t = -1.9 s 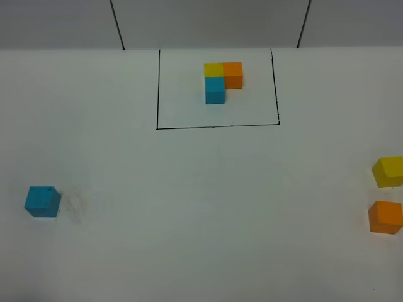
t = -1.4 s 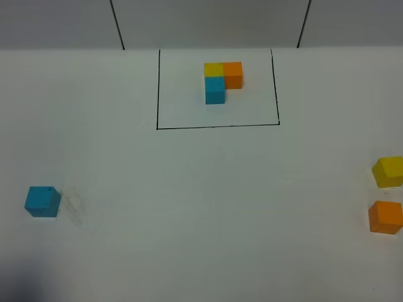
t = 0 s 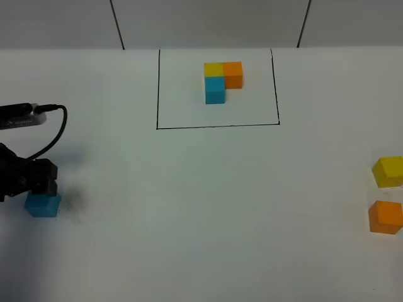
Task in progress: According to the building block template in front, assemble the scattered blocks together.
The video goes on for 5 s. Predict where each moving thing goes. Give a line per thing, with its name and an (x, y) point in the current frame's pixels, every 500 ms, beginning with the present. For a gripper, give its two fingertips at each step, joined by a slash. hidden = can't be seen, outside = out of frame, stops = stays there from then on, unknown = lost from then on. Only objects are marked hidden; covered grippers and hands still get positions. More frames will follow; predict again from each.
blue cube: (43, 201) (53, 191) (68, 175) (196, 181) hidden hidden hidden (198, 204) stops
left gripper: (45, 194)/(50, 177) (58, 189)/(64, 173) (72, 175)/(79, 161) (201, 194)/(198, 172) (217, 217)/(213, 191) (203, 222)/(202, 195) (213, 221)/(209, 184) (226, 215)/(219, 167) (57, 128)/(64, 89) outside outside

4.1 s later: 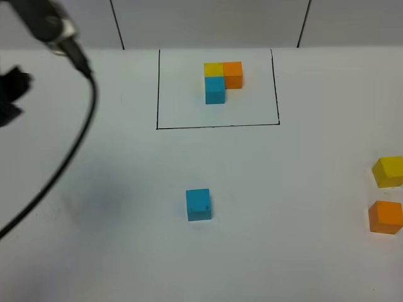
right gripper: outside outside outside outside outside outside outside outside outside (388, 155)/(402, 148) (377, 166)/(402, 157)

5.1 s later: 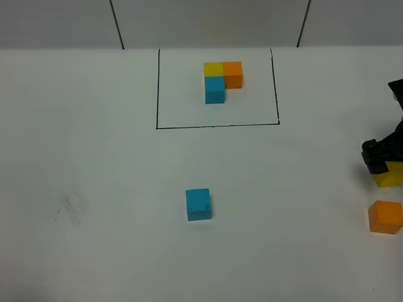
yellow cube: (389, 172) (391, 172) (388, 167) (319, 125) (243, 134) (203, 158) (200, 167) (197, 176) hidden hidden hidden
right gripper: (374, 170)/(402, 160) (380, 174)/(402, 166) (378, 171)/(399, 164) (306, 128)/(333, 126) (228, 138)/(257, 135) (189, 162)/(217, 158) (185, 170)/(214, 167) (182, 179)/(211, 176) (181, 185)/(210, 181) (180, 187)/(210, 184) (168, 187)/(217, 182)

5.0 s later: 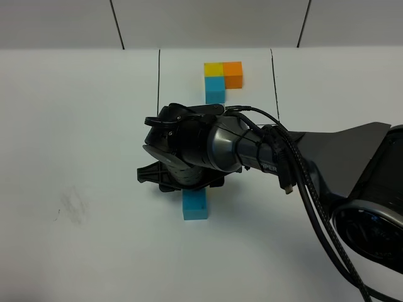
orange cube: hidden (386, 217) (386, 217) (386, 217) (386, 217) (386, 217) (386, 217) (386, 217) (383, 215) (317, 172) (261, 169)
right gripper: (168, 187)/(217, 182) (168, 140)/(217, 133) outside outside outside (385, 196)/(402, 194) (374, 206)/(402, 204) (360, 218)/(402, 216) (367, 218)/(397, 216) (310, 180)/(323, 164) (257, 179)/(262, 160)

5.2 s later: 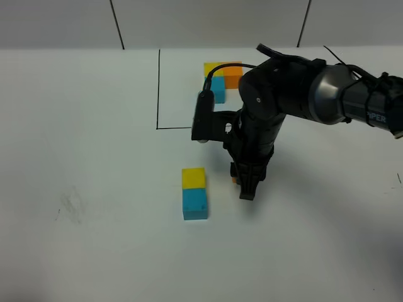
orange cube: (244, 171) (229, 175) (222, 179) (220, 180) (218, 181) stops
right gripper: (241, 181)/(244, 162) (226, 185)/(228, 166) (220, 189)/(222, 170) (219, 191)/(220, 170) (217, 193)/(218, 171) (256, 167)/(252, 148) (321, 121)/(310, 108) (384, 102)/(368, 93) outside outside outside

